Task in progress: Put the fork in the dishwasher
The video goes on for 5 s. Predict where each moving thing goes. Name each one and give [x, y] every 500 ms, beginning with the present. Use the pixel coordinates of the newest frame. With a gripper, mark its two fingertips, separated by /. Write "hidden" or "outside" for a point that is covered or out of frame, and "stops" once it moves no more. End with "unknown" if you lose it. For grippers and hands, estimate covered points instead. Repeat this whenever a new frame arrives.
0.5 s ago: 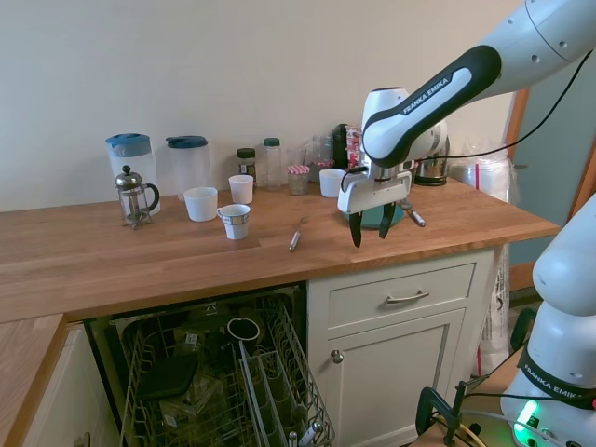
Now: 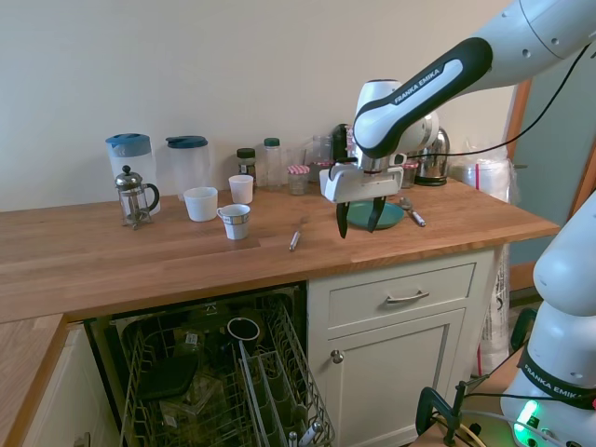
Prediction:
fork with white handle: [297, 234] [297, 234] [297, 234] [297, 234] [297, 234] [297, 234] [296, 234] [296, 230] [309, 212] [326, 231] [325, 282]
robot gripper: [343, 238]/[370, 233] [315, 234]/[344, 231] [288, 229]/[319, 229] [281, 239]/[312, 240] [279, 241]/[310, 241] [285, 241]/[305, 241] [292, 241]/[299, 241] [293, 234]/[300, 234] [307, 215]/[313, 214] [327, 236]/[334, 232] [326, 286]/[335, 281]

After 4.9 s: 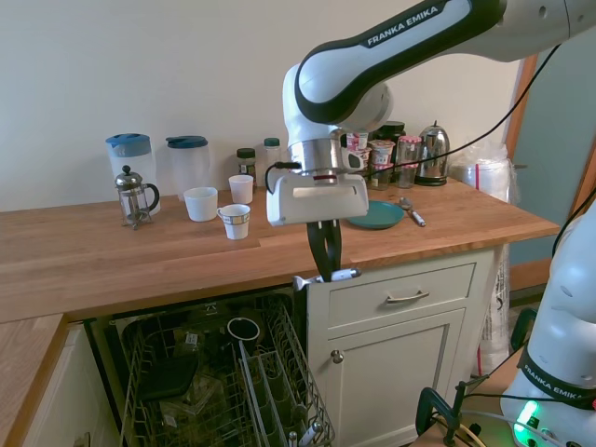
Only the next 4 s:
fork with white handle: [327, 277] [314, 311] [302, 344] [290, 375] [289, 378] [291, 378] [287, 377] [284, 383] [279, 398]
robot gripper: [328, 282]/[336, 277] [315, 315]/[324, 309] [303, 348]/[313, 341] [291, 378]/[302, 371] [290, 381]/[300, 373] [292, 379]/[302, 372] [287, 376]/[296, 368] [284, 377]/[296, 369] [279, 378]/[300, 367]

